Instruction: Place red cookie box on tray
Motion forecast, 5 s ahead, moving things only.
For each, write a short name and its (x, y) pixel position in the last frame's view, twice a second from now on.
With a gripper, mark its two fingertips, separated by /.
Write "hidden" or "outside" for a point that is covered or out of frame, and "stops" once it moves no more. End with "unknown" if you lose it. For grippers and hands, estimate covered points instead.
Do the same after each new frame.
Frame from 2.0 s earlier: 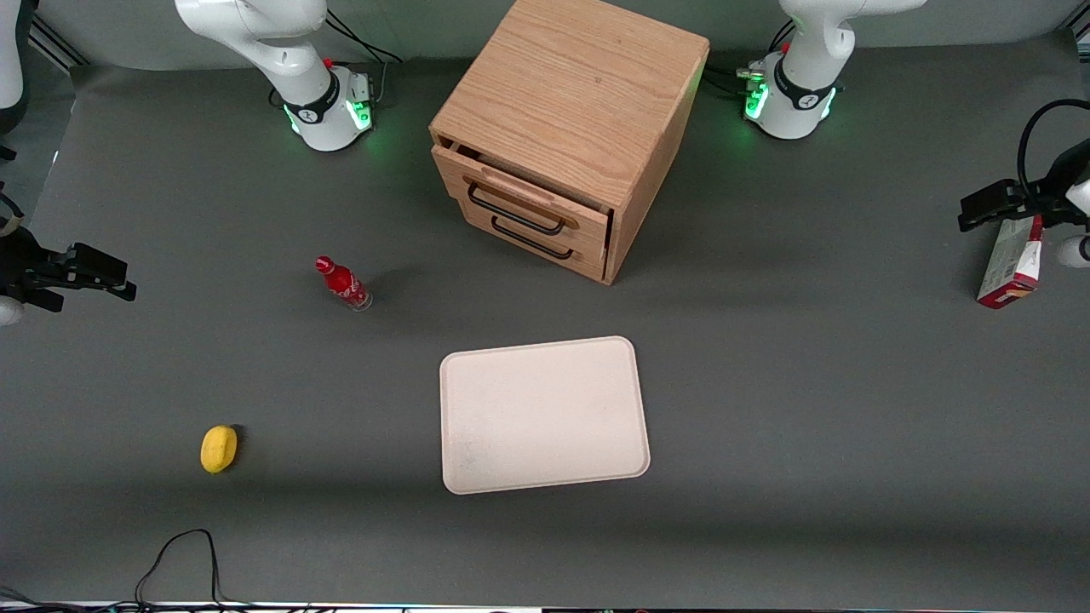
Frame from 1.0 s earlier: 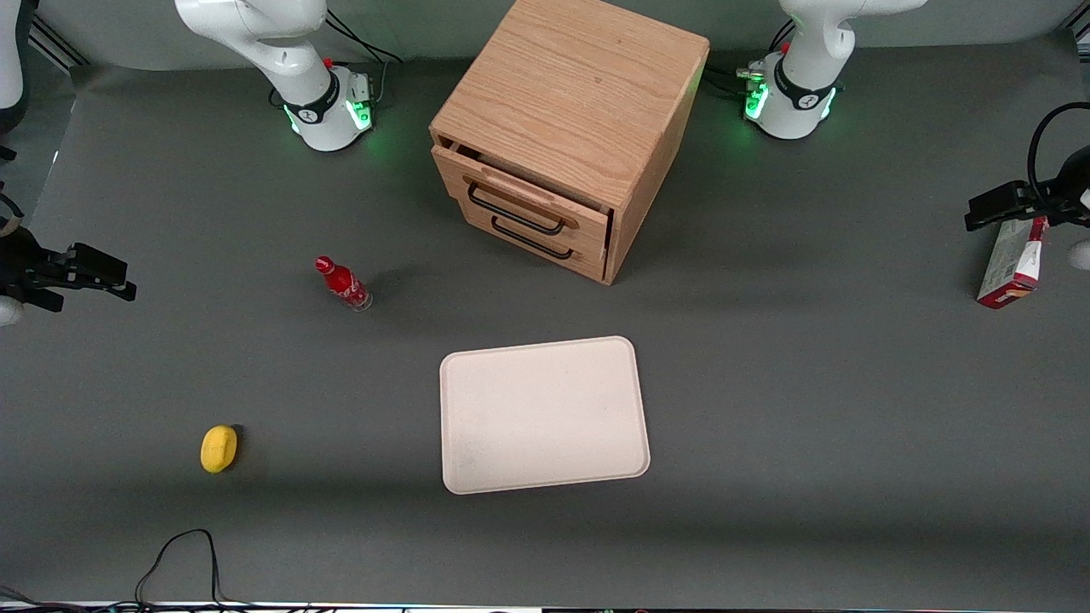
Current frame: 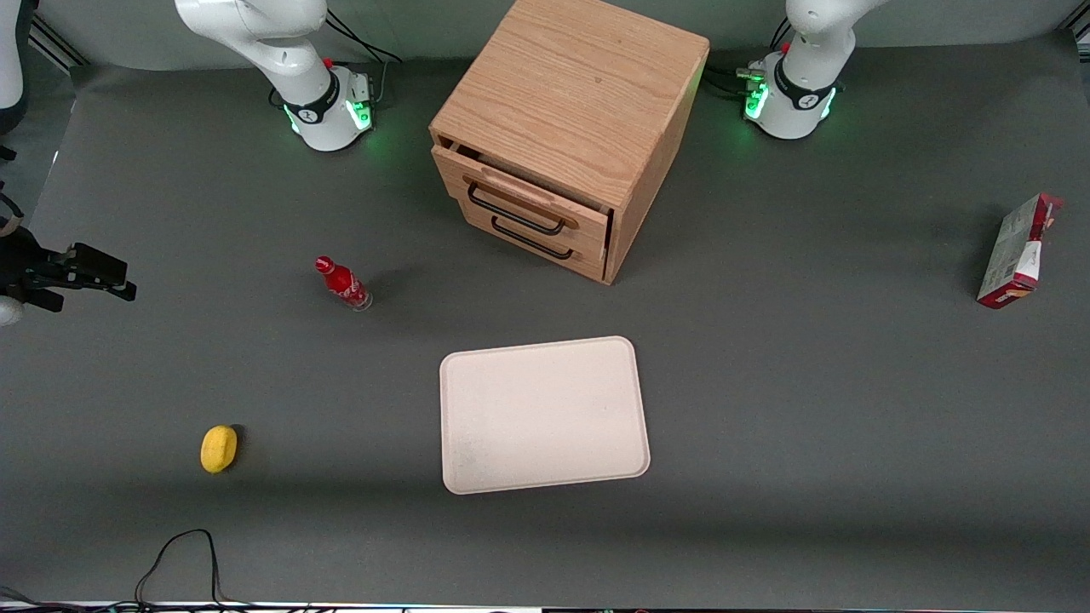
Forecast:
red cookie box: (1017, 252) (1017, 252) (1017, 252) (1017, 252) (1017, 252) (1033, 254) (1058, 256) (1083, 258) (1016, 262) (927, 265) (837, 269)
gripper: outside outside (1084, 227)/outside (1022, 233)/(1071, 248) (1006, 234)/(1052, 250) (1017, 242)/(1030, 247) (1037, 247)/(1038, 248) outside outside (1044, 225)/(1047, 226) (838, 261)/(840, 262)

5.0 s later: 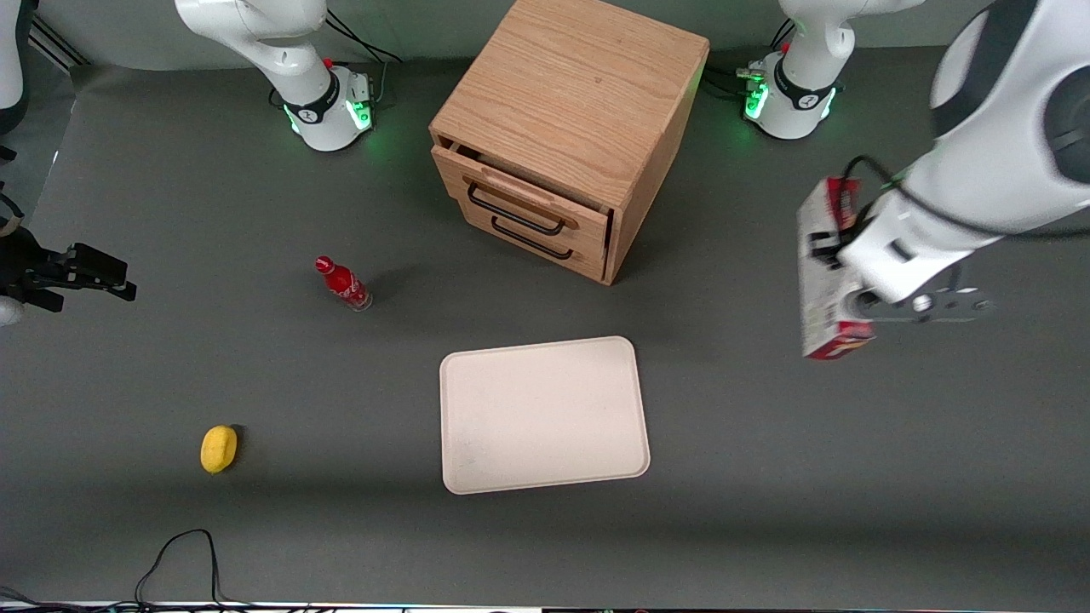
red cookie box: (835, 269) (688, 344) (635, 385) (624, 390) (616, 388) stops
gripper: (834, 263)/(836, 263) (667, 348)/(669, 348) (632, 383)/(634, 382) (621, 386)/(623, 386) (613, 384)/(615, 384) (601, 392)/(629, 385) (609, 382)/(660, 369) (699, 339)/(761, 332) (846, 290)/(917, 288) (920, 252)/(993, 247) (958, 249)/(1032, 244)

